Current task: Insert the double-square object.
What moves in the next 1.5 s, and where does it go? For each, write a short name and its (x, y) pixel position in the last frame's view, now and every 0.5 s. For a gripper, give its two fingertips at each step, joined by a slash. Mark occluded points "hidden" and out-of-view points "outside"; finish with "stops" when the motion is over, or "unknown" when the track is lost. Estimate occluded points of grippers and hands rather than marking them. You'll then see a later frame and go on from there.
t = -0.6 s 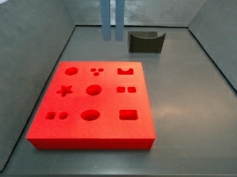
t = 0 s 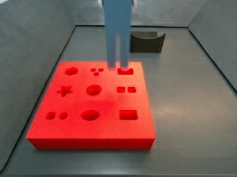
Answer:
blue double-square peg: (118, 27) (128, 51) (128, 61) (127, 67)
robot gripper: (101, 7)/(135, 8) (113, 40)/(144, 41) (114, 50)/(143, 51) (114, 56)/(141, 57)

